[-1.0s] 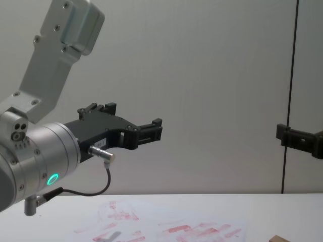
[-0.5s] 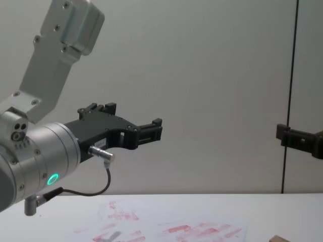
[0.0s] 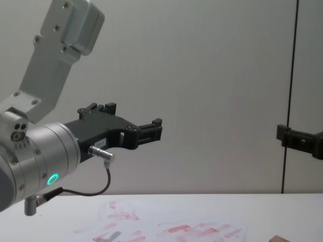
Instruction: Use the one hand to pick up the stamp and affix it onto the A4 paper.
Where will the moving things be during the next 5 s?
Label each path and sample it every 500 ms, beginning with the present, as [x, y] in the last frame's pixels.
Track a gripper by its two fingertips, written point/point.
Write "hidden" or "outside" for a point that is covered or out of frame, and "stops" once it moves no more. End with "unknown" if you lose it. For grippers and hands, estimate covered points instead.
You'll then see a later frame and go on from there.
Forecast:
wooden block stamp: [280, 240] [280, 240] [280, 240] [280, 240] [280, 240] [280, 240] [278, 240] [263, 240] [226, 238] [190, 237] [173, 240]
right gripper: [280, 131]/[322, 116] [298, 155]/[322, 141] [305, 208]/[322, 191] [304, 237]/[322, 224] [286, 241]/[311, 236] [278, 241]/[294, 241] [275, 241]/[288, 241] [258, 241]/[272, 241] [220, 241]/[235, 238] [183, 241]/[198, 235] [168, 241]/[183, 239]

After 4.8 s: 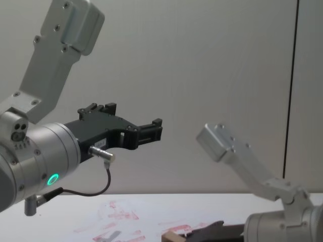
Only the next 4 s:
wooden block stamp: [174, 239] [171, 241] [175, 233] [212, 230] [250, 226] [288, 223] [291, 238] [273, 241] [273, 241]
right gripper: [167, 241]/[182, 237] [169, 241]/[184, 241] [166, 233]/[182, 226] [203, 229]/[219, 222] [240, 224]/[256, 218] [277, 220]/[294, 214] [283, 241]/[299, 238] [269, 241]/[282, 240] [263, 241]/[285, 236]

